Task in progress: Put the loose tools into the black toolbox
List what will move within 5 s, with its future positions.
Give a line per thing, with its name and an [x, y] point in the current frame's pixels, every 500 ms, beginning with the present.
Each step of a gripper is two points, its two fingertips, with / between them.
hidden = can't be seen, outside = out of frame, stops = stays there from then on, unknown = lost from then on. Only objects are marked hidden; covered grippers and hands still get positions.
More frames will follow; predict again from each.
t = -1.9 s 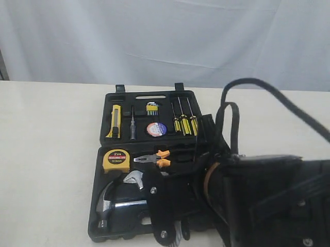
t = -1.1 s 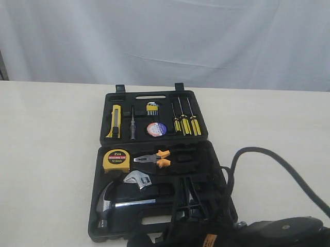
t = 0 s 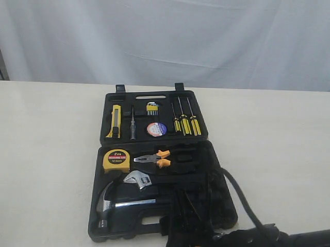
black plastic toolbox: [160, 166] [160, 166] [160, 166] [159, 164] [160, 160] [164, 167] [168, 173] [167, 161] [165, 163] [166, 170] [166, 173]
robot's right gripper: outside/[164, 226] [166, 241]/[163, 203] [169, 244]/[165, 210] [164, 228]/[162, 204] [166, 219]/[165, 208] [167, 208]/[166, 197] [186, 182]/[185, 172] [169, 97]/[168, 90] [154, 129]/[154, 129] [151, 134]/[151, 134] [150, 131]/[150, 130]

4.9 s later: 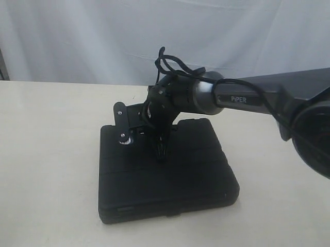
black plastic toolbox: [166, 171] [168, 180] [170, 185] stops
robot's right gripper: [151, 133]/[151, 133] [159, 134]/[154, 97] [170, 120]/[168, 80] [213, 75]/[213, 74] [278, 51]/[278, 51] outside outside outside outside outside outside

